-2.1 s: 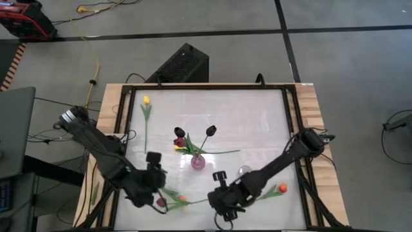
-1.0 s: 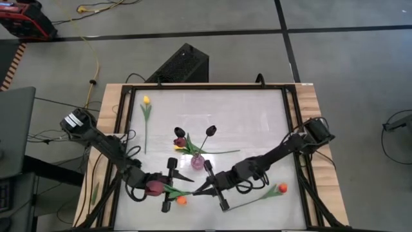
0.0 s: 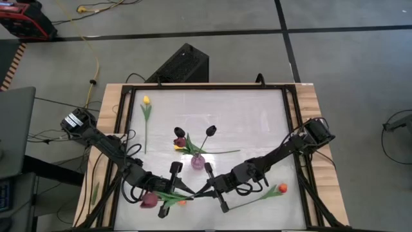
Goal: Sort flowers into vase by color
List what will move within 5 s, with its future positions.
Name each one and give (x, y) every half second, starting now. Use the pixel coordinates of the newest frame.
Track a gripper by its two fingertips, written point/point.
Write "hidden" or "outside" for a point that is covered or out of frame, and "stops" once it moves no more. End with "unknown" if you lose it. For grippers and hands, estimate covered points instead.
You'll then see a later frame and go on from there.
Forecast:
dark red tulip: (167, 198) (173, 184) (171, 164) (185, 144) (190, 147) (193, 150) (195, 154) (197, 157) (204, 160) (206, 161) (207, 162)
robot's left gripper: (195, 195)/(194, 199) (195, 188)/(195, 188) (192, 171)/(192, 171) (198, 150)/(198, 150) (202, 152)/(202, 152) (199, 151)/(199, 151) (200, 151)/(200, 151) (202, 152)/(202, 154) (198, 151)/(199, 159) (191, 173)/(188, 182) (167, 164)/(167, 171)
robot's right gripper: (194, 196)/(193, 196) (194, 195)/(192, 190) (213, 185)/(212, 177) (215, 183)/(214, 176) (216, 186)/(215, 178) (216, 186)/(215, 179) (216, 186)/(215, 179) (217, 190)/(216, 183) (218, 192)/(217, 185) (209, 195)/(206, 187) (207, 190)/(207, 190)

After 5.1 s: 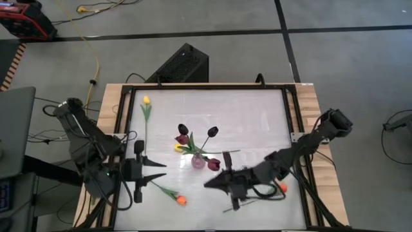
dark red tulip: (207, 162) (199, 156) (196, 160) stops
orange tulip: (263, 197) (263, 197) (263, 197) (263, 197) (263, 197) (263, 202) (242, 195) (239, 172) (241, 146) (246, 135) (254, 134)
robot's left gripper: (167, 167)/(167, 173) (167, 165)/(168, 170) (178, 170)/(177, 174) (183, 192)/(181, 195) (181, 195)/(179, 199) (181, 195)/(179, 198) (181, 194)/(179, 198) (180, 196)/(178, 200) (185, 188)/(183, 192) (187, 182)/(186, 186) (189, 179)/(188, 182)
robot's right gripper: (204, 183)/(204, 183) (197, 156)/(197, 156) (236, 198)/(236, 198) (249, 207)/(249, 206) (255, 205)/(254, 199) (258, 204)/(257, 200) (240, 200)/(240, 200) (242, 176)/(241, 176) (241, 150)/(241, 150) (246, 144)/(246, 144) (257, 142)/(257, 142)

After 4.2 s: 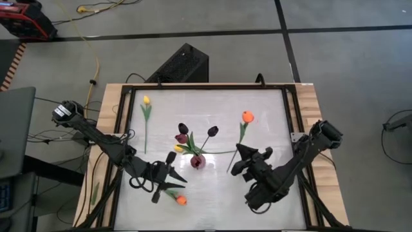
orange tulip: (241, 135) (249, 135) (257, 134) (258, 132) (257, 132) (255, 133) (253, 134) stops
robot's left gripper: (187, 183)/(186, 187) (187, 182)/(186, 186) (191, 174)/(190, 178) (192, 172)/(191, 176) (191, 172)/(190, 176) (191, 172)/(190, 176) (191, 172)/(190, 176) (191, 172)/(190, 176) (190, 173)/(189, 176) stops
robot's right gripper: (238, 143)/(238, 144) (253, 145)/(253, 145) (257, 143)/(257, 143) (254, 138)/(254, 138) (255, 138)/(255, 138) (253, 140)/(252, 141) (252, 147)/(249, 148) (261, 165)/(260, 157) (267, 151)/(268, 149) (277, 122)/(277, 122) (273, 145)/(273, 145)

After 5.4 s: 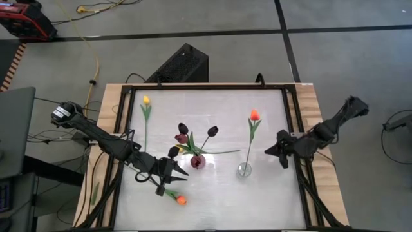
orange tulip: (252, 135) (252, 135) (252, 135) (252, 141) (253, 148) stops
orange tulip: (164, 189) (164, 189) (164, 189) (164, 189) (164, 189) (164, 189) (164, 189) (164, 189) (164, 189) (173, 190) (185, 191)
robot's left gripper: (189, 176)/(188, 179) (189, 176)/(188, 179) (189, 176)/(188, 179) (189, 176)/(188, 179) (189, 176)/(188, 179) (187, 177)/(186, 180) (170, 184)/(169, 187) (161, 186)/(160, 189) (159, 186)/(158, 189) (167, 189)/(167, 189) (192, 195)/(192, 195)
robot's right gripper: (265, 152)/(265, 152) (259, 134)/(259, 134) (249, 113)/(249, 113) (247, 120)/(247, 120) (245, 133)/(244, 133) (252, 111)/(252, 111) (257, 115)/(258, 114) (255, 121)/(256, 121) (255, 122)/(255, 122) (256, 121)/(256, 120) (259, 118)/(259, 118)

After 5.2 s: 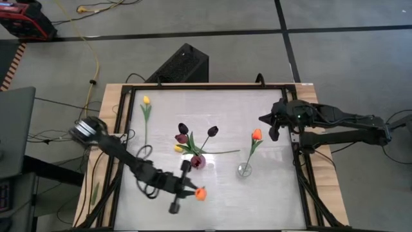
dark red tulip: (196, 160) (201, 157) (201, 152) (202, 150) (203, 150) (201, 154) (197, 159) stops
orange tulip: (189, 191) (230, 188) (247, 167) (252, 166) (254, 170) (259, 175) stops
robot's left gripper: (204, 193)/(204, 193) (241, 189)/(241, 189) (254, 169)/(254, 169) (255, 165)/(255, 165) (255, 165)/(254, 169) (250, 173)/(248, 182) (217, 209)/(211, 216) (167, 177)/(167, 185) (146, 133)/(150, 137) (146, 127)/(150, 129) (146, 125)/(151, 126)

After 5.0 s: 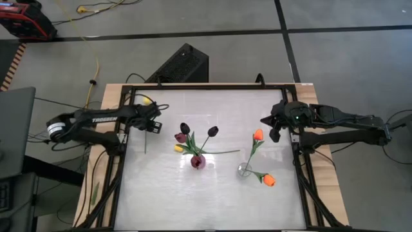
yellow tulip: (146, 119) (152, 119) (169, 88) (162, 71) (204, 67) (238, 65) (228, 68) (230, 71) (242, 78) (279, 92) (301, 102)
robot's left gripper: (145, 125)/(150, 127) (150, 125)/(150, 125) (172, 100)/(172, 100) (172, 89)/(172, 89) (209, 74)/(209, 74) (239, 83)/(239, 83) (238, 85)/(238, 85) (237, 88)/(237, 88) (236, 91)/(236, 91) (221, 83)/(222, 89) (191, 93)/(194, 99)
robot's right gripper: (260, 121)/(261, 121) (260, 121)/(261, 121) (260, 124)/(260, 123) (261, 118)/(261, 117) (256, 88)/(257, 86) (243, 85)/(243, 73) (232, 88)/(233, 77) (235, 88)/(237, 78) (230, 87)/(231, 81) (253, 88)/(253, 87) (280, 129)/(280, 128)

